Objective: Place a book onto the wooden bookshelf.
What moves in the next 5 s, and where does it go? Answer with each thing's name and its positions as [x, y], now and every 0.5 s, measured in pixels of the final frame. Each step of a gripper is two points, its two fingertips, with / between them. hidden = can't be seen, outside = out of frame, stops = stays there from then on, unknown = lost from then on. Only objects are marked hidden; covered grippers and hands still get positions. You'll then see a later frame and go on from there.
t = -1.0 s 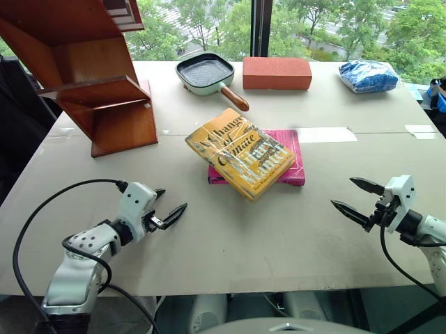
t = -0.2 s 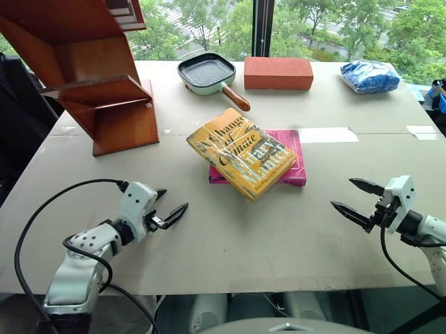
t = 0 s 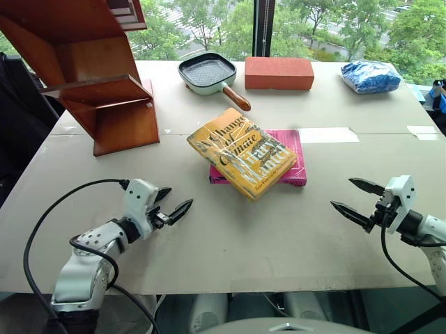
yellow hardcover book: [242, 153] [242, 153] [242, 153] [244, 116] [246, 78] [251, 30] [132, 43] [95, 64] [92, 67] [91, 69] [90, 71]
left gripper: [172, 189]/[193, 199] [224, 186]/[229, 178] [247, 194]/[255, 177] [237, 164]/[244, 154] [228, 134]/[234, 130] [203, 72]/[194, 61] [93, 50]/[89, 34] [59, 70]/[56, 56] [80, 86]/[89, 80] [108, 103]/[131, 110] [158, 165]/[185, 181]
right gripper: [348, 179]/[330, 202] [339, 169]/[323, 196] [339, 178]/[327, 214] [340, 158]/[327, 193] [342, 138]/[327, 173] [336, 99]/[321, 132] [333, 74]/[322, 109] [330, 77]/[319, 110] [334, 97]/[321, 128] [338, 123]/[323, 152] [350, 166]/[332, 189]

